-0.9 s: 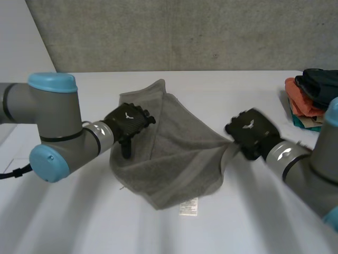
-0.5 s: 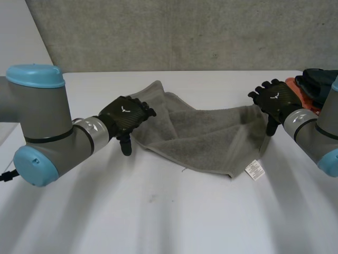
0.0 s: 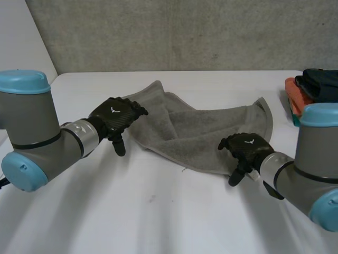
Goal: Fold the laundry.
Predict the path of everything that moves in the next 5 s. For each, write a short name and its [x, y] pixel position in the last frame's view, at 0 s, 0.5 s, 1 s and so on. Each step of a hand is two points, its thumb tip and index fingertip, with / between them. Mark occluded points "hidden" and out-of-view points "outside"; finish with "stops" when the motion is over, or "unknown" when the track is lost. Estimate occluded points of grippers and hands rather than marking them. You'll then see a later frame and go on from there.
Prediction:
grey towel: [200, 132] [196, 127] [187, 135] [191, 140] [187, 108] [189, 138] [181, 134] [171, 118] [168, 127] [162, 138] [141, 124]
left robot hand: [121, 153]/[146, 113] [118, 151]/[141, 109] [124, 145]/[137, 107] [97, 156]/[108, 115] [116, 146]/[123, 129] [54, 95]/[54, 86] [51, 101]/[51, 91] [68, 123]/[71, 112] [65, 127]/[74, 113] [55, 122]/[70, 107] outside
right robot hand: [232, 183]/[220, 148] [228, 156]/[225, 144] [187, 96]/[186, 76] [184, 79]/[183, 57] [185, 38]/[191, 11] [249, 84]/[249, 69] [260, 103]/[257, 92] [253, 110]/[250, 99] [262, 117]/[256, 107] [263, 123]/[255, 112] [234, 125]/[230, 114]

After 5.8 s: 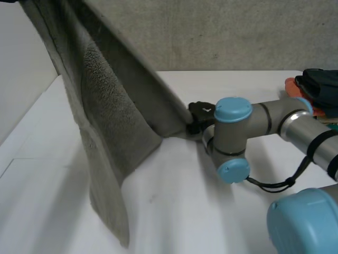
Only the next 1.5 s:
grey towel: [108, 103] [177, 132] [174, 24] [169, 101]
left robot hand: outside [46, 105]/[49, 96] outside [69, 102]/[71, 93]
right robot hand: [189, 129]/[191, 117] [290, 87]/[280, 76] outside [248, 112]/[244, 102]

